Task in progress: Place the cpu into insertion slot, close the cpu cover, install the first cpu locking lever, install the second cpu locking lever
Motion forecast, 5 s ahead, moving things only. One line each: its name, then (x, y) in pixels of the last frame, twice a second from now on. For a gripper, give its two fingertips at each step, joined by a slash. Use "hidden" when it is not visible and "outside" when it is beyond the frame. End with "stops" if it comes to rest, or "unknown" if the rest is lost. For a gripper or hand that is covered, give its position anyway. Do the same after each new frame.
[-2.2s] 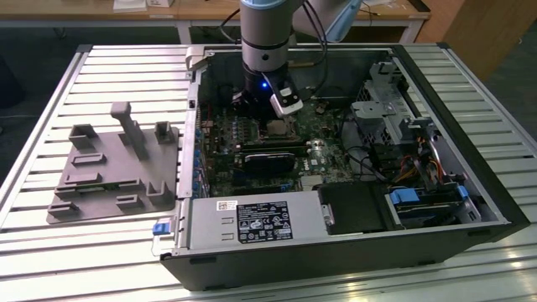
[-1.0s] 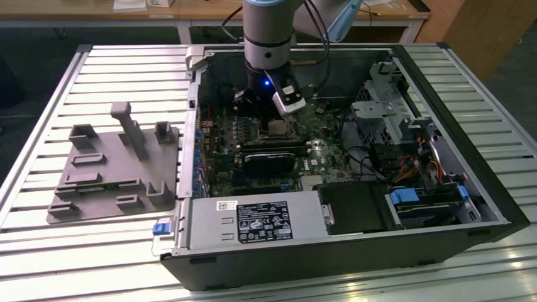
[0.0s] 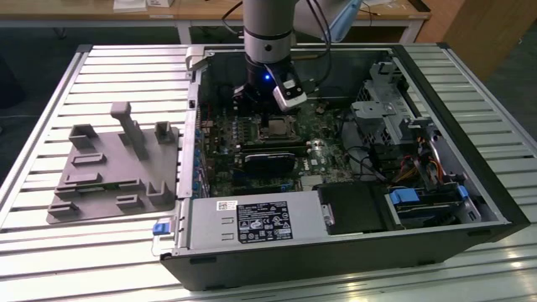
gripper: (266, 128)/(265, 128) (266, 127)/(266, 127) (270, 127)/(270, 127) (277, 127)/(277, 127) (280, 127)/(280, 127) (281, 124)/(280, 124) stops

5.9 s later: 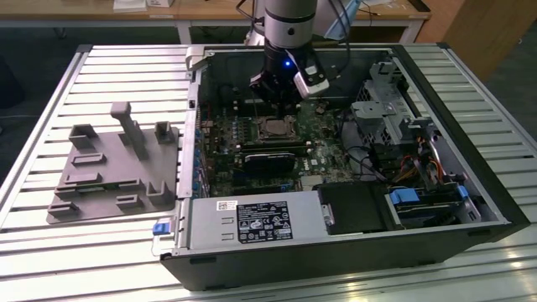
gripper: (280, 119)/(280, 119) (280, 119)/(280, 119) (280, 118)/(280, 118) (280, 117)/(280, 117) (280, 117)/(280, 117) (278, 117)/(278, 117) (274, 118)/(274, 118) (271, 118)/(270, 118) (267, 118)/(267, 118) (263, 118)/(263, 118) (260, 118)/(259, 118)

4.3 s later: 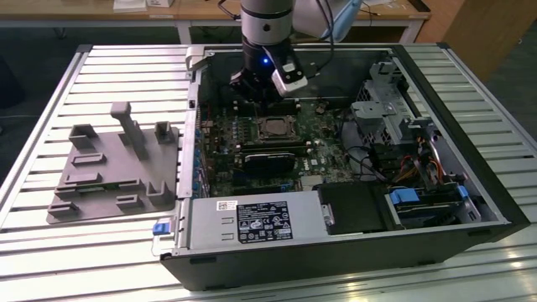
gripper: (265, 118)/(264, 118) (261, 118)/(261, 118) (258, 119)/(257, 119) (257, 118)/(257, 118) (254, 117)/(253, 117) (251, 114)/(251, 114) (249, 110)/(248, 110) (248, 106)/(247, 106) (247, 104)/(247, 104) (248, 103)/(248, 103) (253, 103)/(253, 103)

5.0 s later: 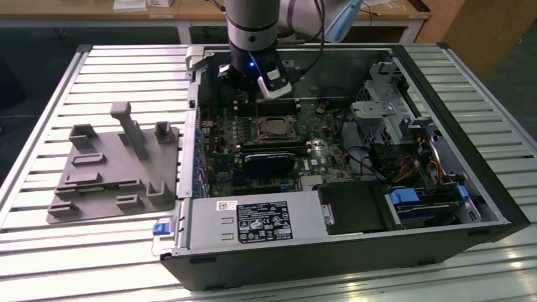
second metal cpu locking lever: (256, 105) (263, 105) (270, 109) stops
gripper: (253, 103)/(253, 103) (261, 103)/(260, 103) (264, 103)/(264, 103) (266, 104)/(265, 104) (268, 104)/(268, 104) (272, 104)/(272, 104) (274, 105)/(273, 105) stops

